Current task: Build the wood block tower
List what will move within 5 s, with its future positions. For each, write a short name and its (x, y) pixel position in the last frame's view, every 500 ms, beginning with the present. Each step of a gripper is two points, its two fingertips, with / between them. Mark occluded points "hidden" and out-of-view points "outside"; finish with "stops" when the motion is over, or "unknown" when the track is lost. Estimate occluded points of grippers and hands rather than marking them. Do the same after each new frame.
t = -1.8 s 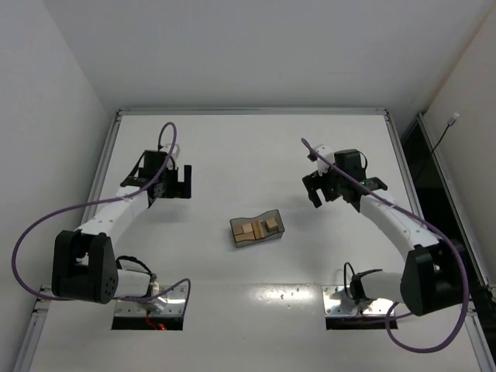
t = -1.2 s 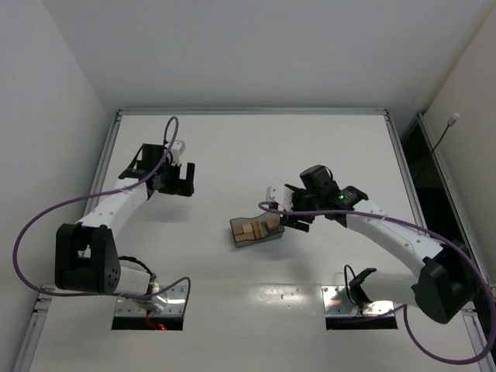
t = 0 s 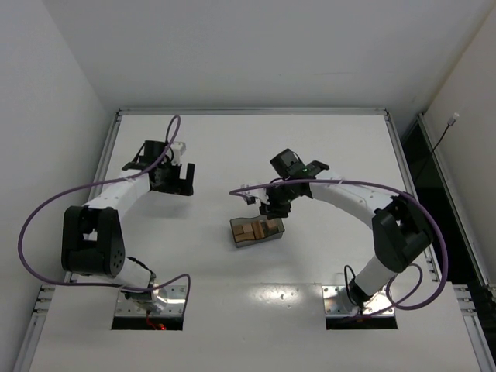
translucent gray bin: (257, 228) (257, 228) (258, 226) (255, 224) (261, 202) (261, 177) (257, 173) (254, 184) (250, 178) (247, 148) (285, 152)
long wooden block: (258, 229) (258, 229) (259, 226) (255, 226) (262, 204) (262, 180) (255, 175) (246, 188) hidden (246, 203) (246, 203)
long wooden block: (244, 236) (244, 236) (249, 235) (242, 230) (248, 206) (250, 178) (246, 173) (242, 203) (242, 217) stops
small wooden cube: (238, 229) (238, 229) (240, 230) (237, 224) (243, 199) (246, 172) (242, 168) (239, 187) (219, 207) (214, 213) (214, 213)
small wooden cube: (247, 228) (247, 228) (248, 226) (246, 223) (252, 199) (254, 173) (250, 171) (246, 188) (231, 207) (226, 212) (226, 212)
small wooden cube: (271, 224) (271, 224) (271, 219) (269, 223) (276, 207) (272, 183) (263, 178) hidden hidden (253, 223) (253, 223)
robot's left gripper: (170, 189)/(193, 193) (169, 190)/(192, 193) (168, 185)/(191, 187) (162, 180)/(185, 181) (152, 181)/(177, 179) (149, 180)/(173, 177) (143, 181)/(168, 176) (147, 186)/(170, 181) (149, 183)/(172, 178) (150, 181)/(173, 177) (159, 178)/(182, 175)
robot's right gripper: (267, 218)/(265, 211) (266, 222)/(264, 213) (262, 210)/(262, 206) (267, 212)/(267, 212) (276, 198)/(276, 198) (280, 175)/(280, 175) (265, 180)/(265, 180) (258, 184)/(258, 184) (255, 180)/(255, 180) (260, 153)/(260, 153) (296, 163)/(296, 163)

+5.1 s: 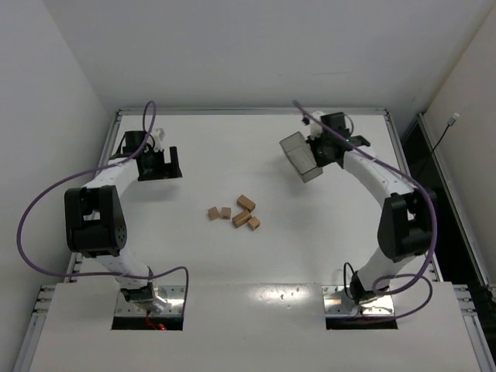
translucent gray bin: (301, 157) (332, 150) (364, 143) (376, 139) (378, 144) stops
robot's left gripper: (160, 177)/(183, 175) (164, 173)/(186, 172) (166, 172)/(187, 171) (167, 169)/(188, 168) (169, 171)/(190, 170) (169, 171)/(190, 170) (174, 170)/(196, 171) (151, 174)/(174, 170) (142, 176)/(165, 171) stops
robot's right gripper: (315, 160)/(315, 160) (358, 154)/(358, 154) (388, 142)/(388, 142) (385, 147)/(387, 147) (378, 156)/(389, 156) (376, 142)/(386, 142) (278, 186)/(281, 177) (254, 193)/(256, 185) (249, 209)/(251, 201) (244, 203)/(248, 194) (242, 210)/(246, 199)

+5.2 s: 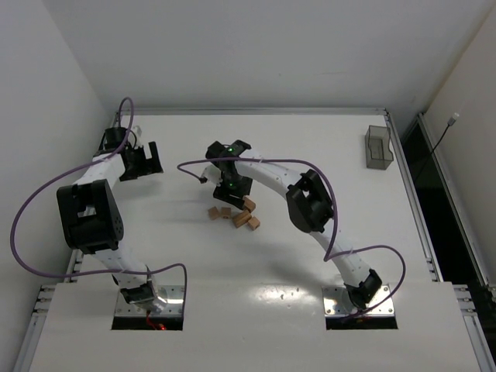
long wooden block: (246, 203) (257, 197) (264, 189) (247, 180) (239, 182) (240, 185) (239, 194) (241, 199) (243, 197) stops
robot's left gripper: (140, 176)/(163, 171) (139, 179)/(161, 173) (142, 182)/(164, 176) (145, 179)/(167, 175) (171, 175)/(189, 177) (174, 169)/(192, 173) (222, 185)/(229, 195) (227, 186)/(232, 198) (231, 184)/(236, 196) (233, 184)/(238, 197) (234, 180)/(239, 192)
robot's right gripper: (242, 208)/(246, 197) (244, 207)/(246, 202) (258, 181)/(261, 176) (244, 182)/(246, 178) (236, 185)/(238, 181) (237, 187)/(239, 183) (236, 198)/(235, 194) (240, 205)/(238, 201) (240, 202)/(237, 199) (242, 201)/(239, 197) (245, 202)/(243, 198)

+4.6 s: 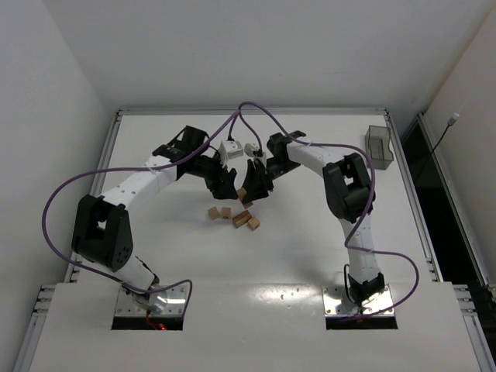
robot's left gripper: (233, 184)/(238, 197) (234, 179)/(240, 192) (236, 181)/(240, 192) (236, 181)/(241, 193) (237, 181)/(241, 192) (236, 181)/(241, 191) (236, 184)/(241, 193) (238, 185)/(242, 192) (241, 187)/(243, 193) stops

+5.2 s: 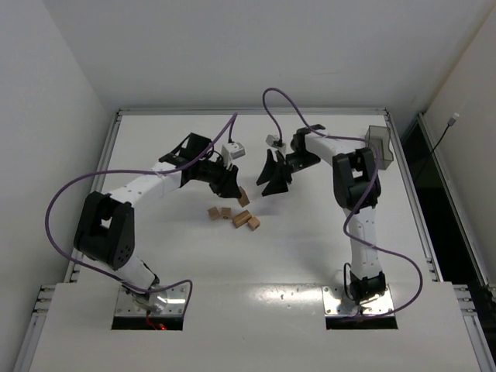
robot's left gripper: (240, 193)/(242, 196) (246, 195)/(249, 199) (246, 186)/(251, 189) (254, 184)/(260, 185) (250, 190)/(255, 190) (240, 185)/(245, 185) (244, 187)/(249, 186) (247, 191)/(252, 191) (247, 191)/(253, 191) (244, 193)/(258, 192) (246, 188)/(261, 190)
robot's right gripper: (263, 193)/(258, 185) (312, 176)/(317, 165) (333, 143)/(336, 141) (336, 124)/(360, 116) (333, 132)/(358, 128) (331, 133)/(357, 130) (329, 135)/(353, 131) stops

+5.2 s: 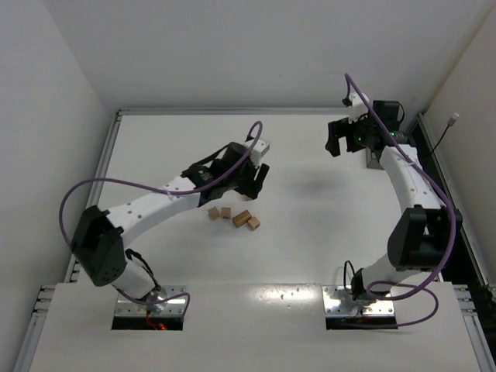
long wooden block: (242, 219) (242, 219) hidden (242, 219) (243, 219) (246, 215) (258, 208) (270, 205) (268, 208) (265, 201) (262, 194)
robot's left gripper: (247, 180)/(260, 188) (240, 222)/(244, 231) (242, 221)/(246, 229) (238, 216)/(241, 223) (240, 219)/(242, 223) (239, 221)/(241, 225) (258, 206)/(259, 209) (261, 210)/(260, 213) (260, 207)/(259, 211) (255, 206)/(253, 209) (253, 192)/(252, 195)
robot's right gripper: (326, 147)/(348, 138) (323, 156)/(342, 145) (323, 157)/(342, 147) (323, 158)/(342, 148) (323, 158)/(342, 148) (322, 158)/(338, 148) (307, 165)/(310, 155) (300, 167)/(298, 161) (283, 183)/(279, 178) (278, 186)/(274, 180) (274, 187)/(270, 182)

